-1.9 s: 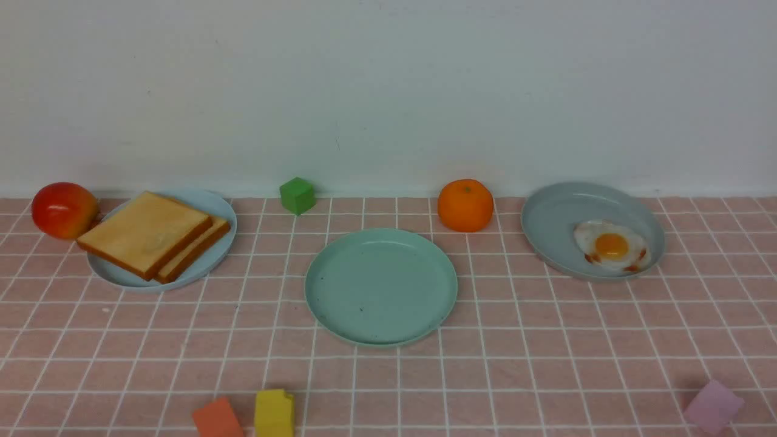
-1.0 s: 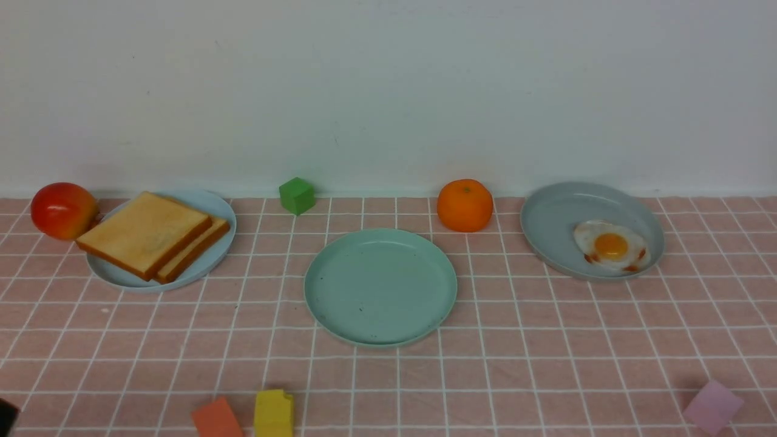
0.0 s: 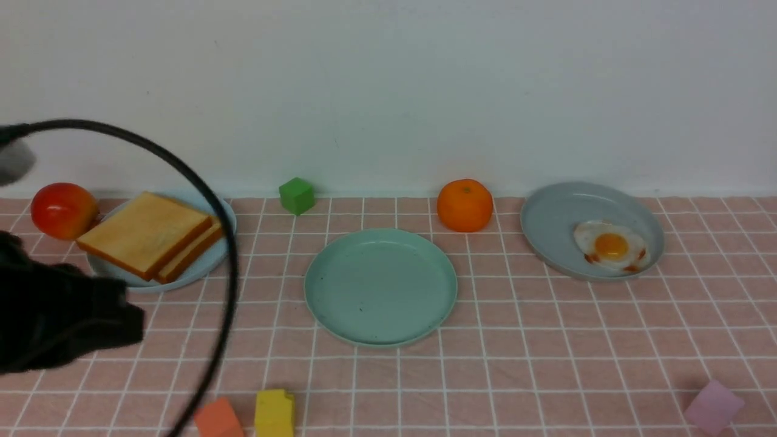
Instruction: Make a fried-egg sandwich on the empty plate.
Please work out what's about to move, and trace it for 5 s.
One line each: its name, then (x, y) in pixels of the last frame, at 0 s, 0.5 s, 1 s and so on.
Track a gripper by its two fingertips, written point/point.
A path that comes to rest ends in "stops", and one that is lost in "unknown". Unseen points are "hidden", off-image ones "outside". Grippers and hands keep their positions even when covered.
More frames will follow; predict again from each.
toast slice: (144, 233) (144, 233) (144, 233) (144, 233) (143, 232) (139, 230) (306, 221) (374, 264) (380, 278) (381, 282) (381, 285)
robot's left gripper: (132, 327)/(132, 327) (168, 340)/(168, 340) (148, 271)/(148, 271) (131, 255)/(146, 257) (138, 253)/(166, 264) (146, 260)/(151, 262) (289, 206)/(291, 208) (380, 302)/(382, 305) (369, 289)/(397, 313) (343, 116)/(343, 116) (89, 302)/(89, 302)
robot's right gripper: outside outside outside outside outside outside outside outside outside (722, 299)/(733, 292) (660, 223)/(670, 221)

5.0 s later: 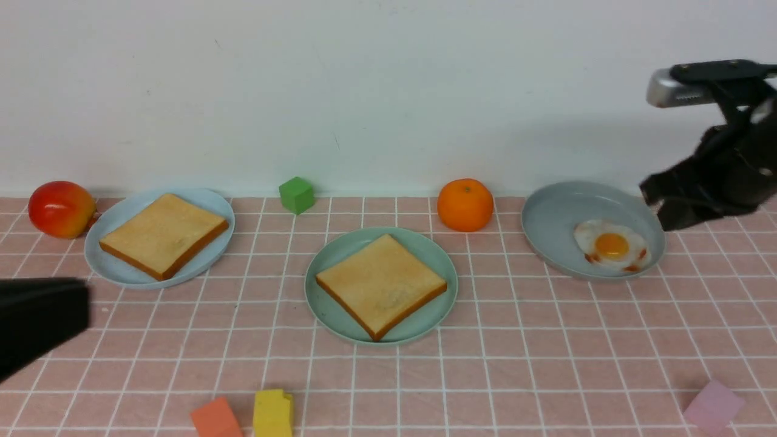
fried egg: (611, 244) (611, 244) (611, 237) (613, 237) (614, 240) (615, 241) (616, 242) (616, 242) (613, 225) (610, 205) (606, 185)
robot's left gripper: (89, 302)/(89, 302) (56, 297)/(56, 297) (57, 295)/(57, 295) (85, 296)/(85, 296) (82, 289)/(82, 289) (66, 277)/(66, 277) (64, 266)/(65, 267) (64, 256)/(66, 257) (64, 256)/(66, 257) (64, 257)/(67, 259) (64, 305)/(68, 308)
robot's right gripper: (660, 223)/(670, 221) (626, 218)/(647, 213) (595, 215)/(621, 204) (580, 221)/(604, 210) (601, 169)/(629, 166) (569, 247)/(598, 233) (571, 248)/(606, 226) (572, 249)/(605, 225) (583, 246)/(599, 234) (587, 230)/(594, 224) (593, 180)/(599, 175)

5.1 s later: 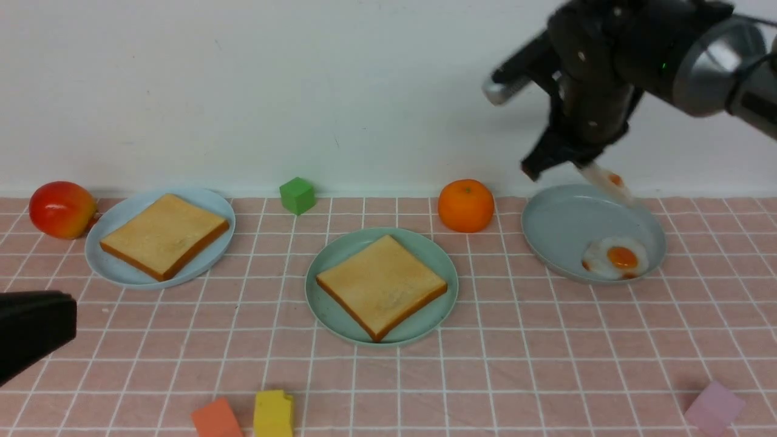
fried egg: (606, 181) (486, 219) (391, 251) (392, 255) (389, 263) (384, 271) (380, 280) stops
robot's left gripper: (64, 313)/(68, 315) (68, 293)/(71, 295) (69, 288)/(72, 290) (69, 286)/(72, 288) (70, 287)/(72, 288) (69, 286)/(72, 288) (172, 343)/(172, 343) (166, 268)/(166, 268) (175, 235)/(191, 237) (165, 258)/(191, 266) (172, 256)/(184, 260)
robot's right gripper: (576, 159)/(582, 154) (380, 220)/(385, 213) (361, 234)/(365, 227) (364, 241)/(368, 235) (356, 262)/(370, 241) (332, 270)/(367, 223) (494, 169)/(494, 169) outside outside outside outside

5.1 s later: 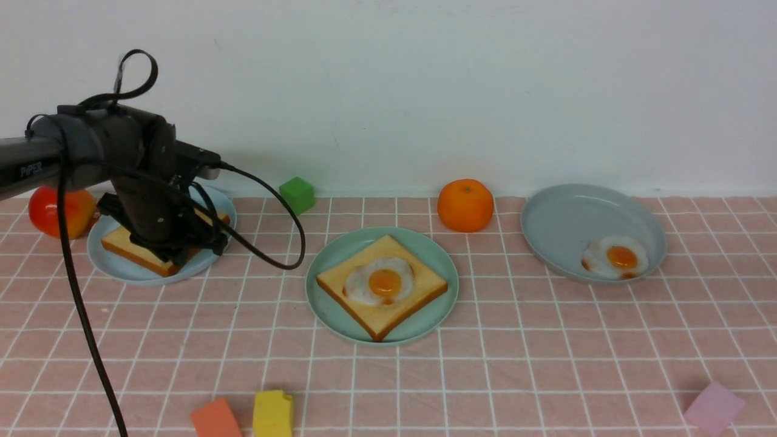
toast slice: (166, 232) (166, 232) (166, 232) (165, 231) (314, 181) (383, 256) (379, 268) stops
robot's left gripper: (172, 255)/(182, 259) (163, 248)/(188, 257) (168, 255)/(191, 264) (176, 252)/(183, 255) (307, 199)/(312, 201) (378, 285)/(382, 289) (379, 297)/(382, 301) (379, 298)/(387, 306) (384, 286)/(404, 303) (370, 134)/(370, 134) (170, 308)/(170, 308)

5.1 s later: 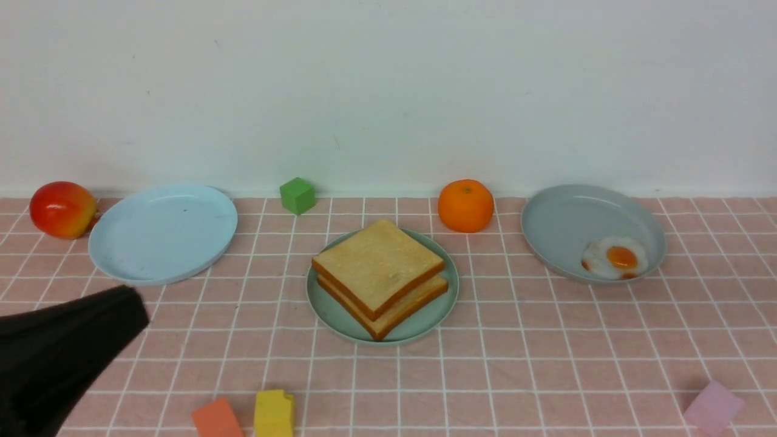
robot's left gripper: (142, 308)/(142, 308) (153, 380)/(153, 380) (154, 385)/(154, 385) (154, 384)/(154, 385) (154, 385)/(155, 387) (153, 385)/(156, 388) (30, 356)/(30, 356) outside stops

